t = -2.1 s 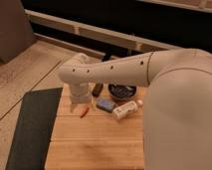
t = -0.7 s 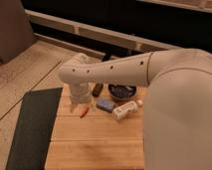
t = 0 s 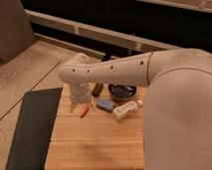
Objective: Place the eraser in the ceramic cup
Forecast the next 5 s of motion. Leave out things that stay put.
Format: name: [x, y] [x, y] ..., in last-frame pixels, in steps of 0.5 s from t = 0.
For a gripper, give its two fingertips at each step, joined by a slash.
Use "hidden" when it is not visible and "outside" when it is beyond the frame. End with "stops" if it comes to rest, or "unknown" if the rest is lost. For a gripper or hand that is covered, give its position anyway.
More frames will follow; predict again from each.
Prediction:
robot's right gripper: [74, 111]/[94, 109] [77, 94]/[97, 92] [79, 87]/[98, 83] [88, 86]/[106, 82] [93, 82]/[110, 80] [94, 82]/[110, 82] [92, 82]/[107, 82] [97, 79]/[113, 80] [99, 80]/[113, 81] [93, 82]/[107, 82] [90, 84]/[105, 85]

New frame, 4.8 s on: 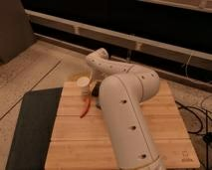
black eraser: [97, 89] [97, 89] [98, 89] [99, 85] [98, 74] [91, 70] [84, 74] [82, 77] [81, 78] [82, 78] [82, 79]
robot's right gripper: [91, 83]/[105, 83] [92, 87]/[106, 87] [98, 86]/[105, 86] [100, 80]/[101, 80] [99, 67]/[100, 67] [90, 62]/[92, 62] [83, 68]/[84, 68] [80, 71]/[81, 70] stops

